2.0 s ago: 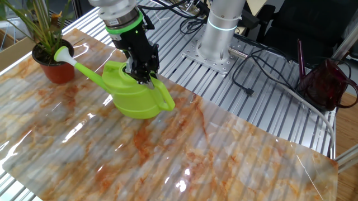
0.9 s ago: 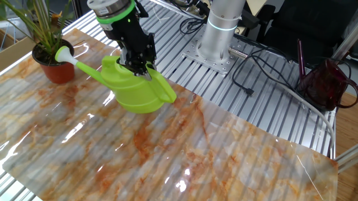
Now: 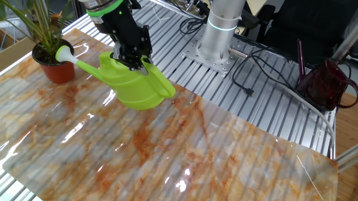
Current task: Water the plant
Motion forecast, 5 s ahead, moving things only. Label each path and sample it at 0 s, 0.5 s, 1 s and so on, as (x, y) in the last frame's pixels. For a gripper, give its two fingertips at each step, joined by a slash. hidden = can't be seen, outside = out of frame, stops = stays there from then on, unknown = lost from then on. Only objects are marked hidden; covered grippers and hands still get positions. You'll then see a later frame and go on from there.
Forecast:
green watering can: (130, 80) (131, 78) (131, 77) (130, 75) stops
gripper: (146, 72)/(149, 67) (145, 69)/(149, 64) (143, 66)/(147, 61) (142, 64)/(145, 59) (141, 61)/(144, 56) stops

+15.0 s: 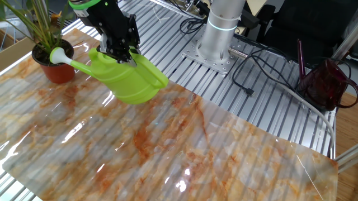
gripper: (134, 63)/(137, 58) (134, 62)/(137, 57) (135, 62)/(138, 57) (134, 62)/(137, 57) (134, 64)/(137, 58) (140, 67)/(143, 62) (139, 65)/(142, 60) (140, 66)/(143, 61) (139, 66)/(142, 61) (142, 66)/(145, 61) (141, 64)/(145, 59)

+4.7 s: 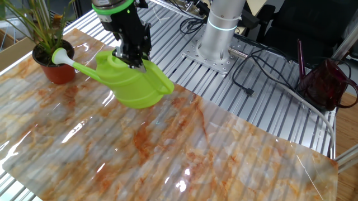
green watering can: (130, 79) (129, 78) (129, 76) (129, 76) (129, 77) (129, 77) (130, 76) (130, 76) (131, 76) (132, 75) (138, 77)

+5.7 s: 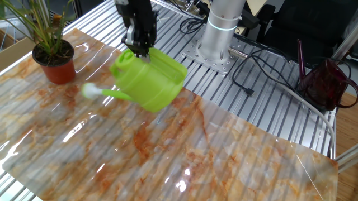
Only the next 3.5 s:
green watering can: (146, 80) (153, 91) (161, 106) stops
gripper: (147, 58)/(150, 54) (148, 61)/(150, 56) (148, 71)/(150, 56) (150, 77)/(150, 55) (154, 76)/(154, 54) (155, 76)/(158, 53) stops

